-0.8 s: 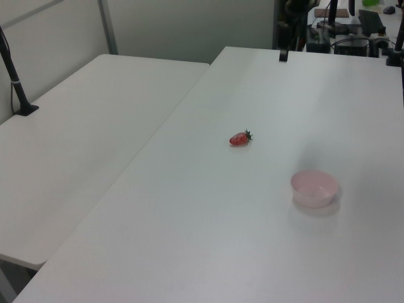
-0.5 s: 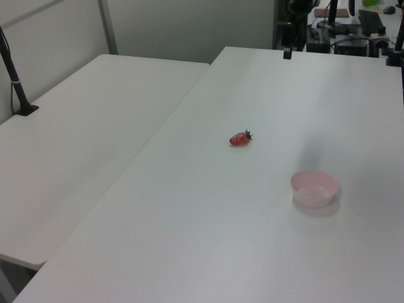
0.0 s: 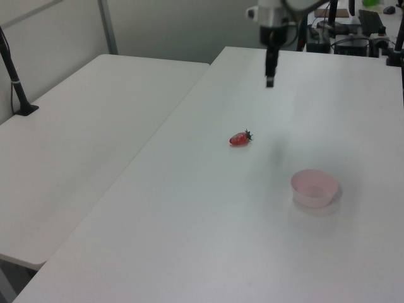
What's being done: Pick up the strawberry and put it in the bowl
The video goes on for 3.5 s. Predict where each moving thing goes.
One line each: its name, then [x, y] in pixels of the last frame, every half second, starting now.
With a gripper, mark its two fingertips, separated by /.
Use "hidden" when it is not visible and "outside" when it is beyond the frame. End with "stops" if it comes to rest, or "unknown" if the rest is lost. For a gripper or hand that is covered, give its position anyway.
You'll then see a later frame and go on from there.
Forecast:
red strawberry: [241, 139] [241, 139] [239, 137] [236, 130] [255, 92] [290, 85] [311, 137] [312, 186]
gripper: [273, 75]/[271, 87] [243, 120]/[244, 135] [240, 135]/[242, 149] [239, 136]/[240, 143] [250, 84]/[250, 90] [290, 89]/[293, 95] [311, 137]/[317, 144] [311, 157]/[323, 171]

